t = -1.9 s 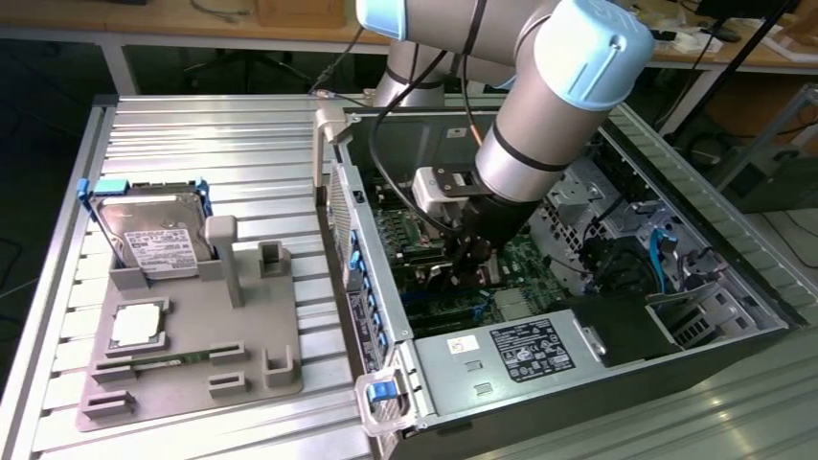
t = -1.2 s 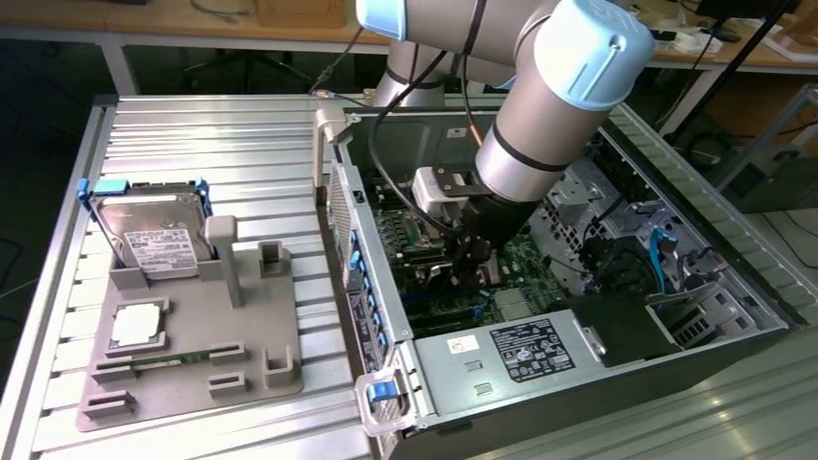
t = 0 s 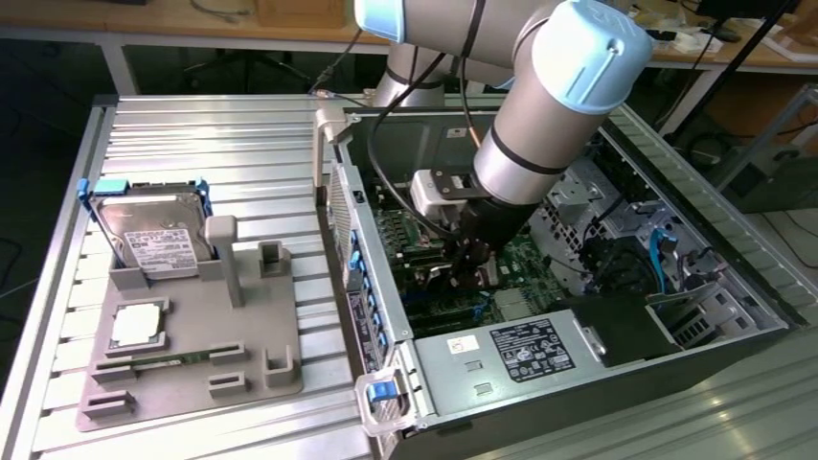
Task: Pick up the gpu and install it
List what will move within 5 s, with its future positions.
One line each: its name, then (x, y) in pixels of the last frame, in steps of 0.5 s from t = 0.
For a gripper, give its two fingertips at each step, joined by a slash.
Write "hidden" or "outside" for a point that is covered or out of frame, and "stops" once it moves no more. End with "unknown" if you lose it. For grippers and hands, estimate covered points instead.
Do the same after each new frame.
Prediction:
gripper: (442, 273)/(446, 284) (442, 273)/(446, 285) (441, 276)/(444, 288) (440, 277)/(444, 289) (440, 277)/(444, 289) (441, 267)/(448, 288) (443, 249)/(456, 283) (447, 231)/(464, 275) (449, 239)/(460, 268) (451, 246)/(457, 262) (454, 254)/(454, 254)

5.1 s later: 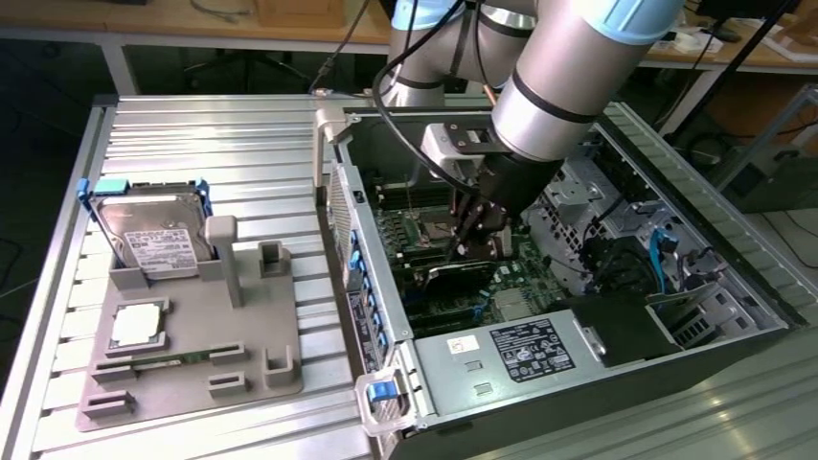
gripper: (454, 254)/(454, 254) (454, 254)/(454, 254) (453, 258)/(453, 259) (447, 266)/(447, 266) (446, 269)/(446, 269) (445, 266)/(445, 267) (432, 258)/(433, 259) (413, 259)/(413, 259) (397, 259)/(397, 259) (385, 259)/(385, 259) (382, 257)/(382, 257)

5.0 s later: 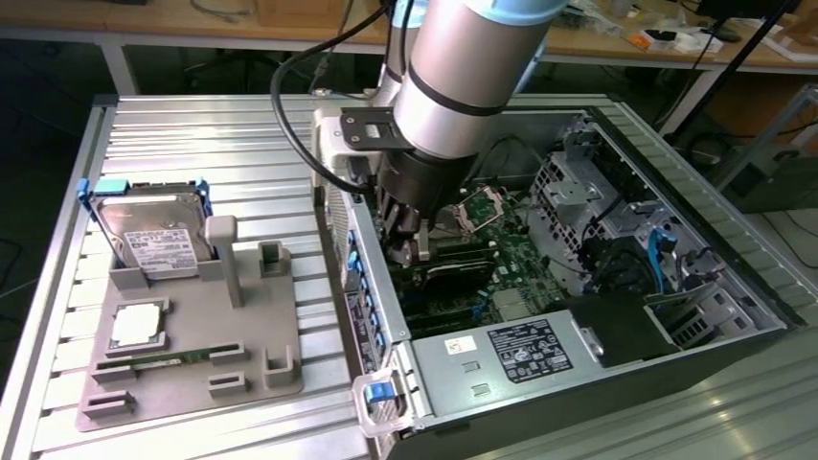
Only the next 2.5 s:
gripper: (382, 257)/(382, 257) (382, 253)/(382, 254) (382, 253)/(382, 253) (390, 253)/(390, 253) (410, 248)/(410, 249) (410, 248)/(410, 249)

